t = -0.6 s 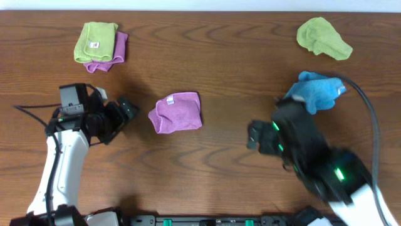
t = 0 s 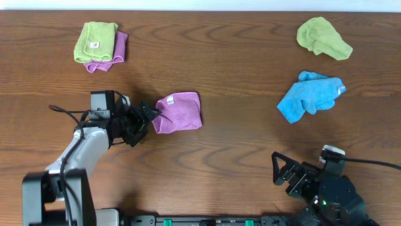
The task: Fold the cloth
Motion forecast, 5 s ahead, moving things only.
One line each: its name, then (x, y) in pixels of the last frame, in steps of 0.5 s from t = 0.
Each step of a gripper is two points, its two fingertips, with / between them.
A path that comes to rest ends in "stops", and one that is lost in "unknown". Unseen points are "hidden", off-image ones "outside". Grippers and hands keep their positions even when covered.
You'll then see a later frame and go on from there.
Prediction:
folded purple cloth with white tag: (177, 113) (180, 112) (184, 109) (166, 80) (121, 26) (96, 12) (96, 17) (102, 26) (100, 31) stops
robot's left gripper: (146, 130)/(160, 112) (159, 126)/(170, 107) (175, 118)/(177, 116) (162, 93)/(162, 93) (110, 15)/(110, 15) (88, 16)/(89, 16) (92, 20)/(92, 19) (102, 34)/(103, 34) (102, 48)/(105, 43) (88, 58)/(99, 36) (79, 49)/(92, 26)

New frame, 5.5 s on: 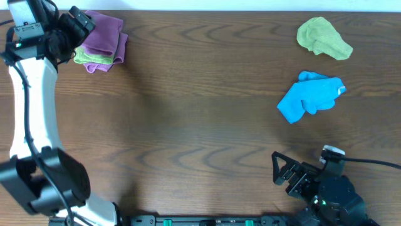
robot's left gripper: (74, 43)/(93, 22) (72, 65)/(97, 47) (71, 121)/(107, 113) (97, 150)/(129, 147) (96, 161)/(127, 157) (93, 165)/(125, 160) stops
robot's right gripper: (274, 154)/(300, 163) (274, 154)/(300, 163) (274, 154)/(300, 163) (274, 154)/(300, 163) (274, 154)/(300, 163) (274, 154)/(300, 163) (274, 154)/(300, 163) (292, 148)/(321, 163) (297, 158)/(330, 167) (284, 164)/(318, 164) (281, 166)/(314, 163)

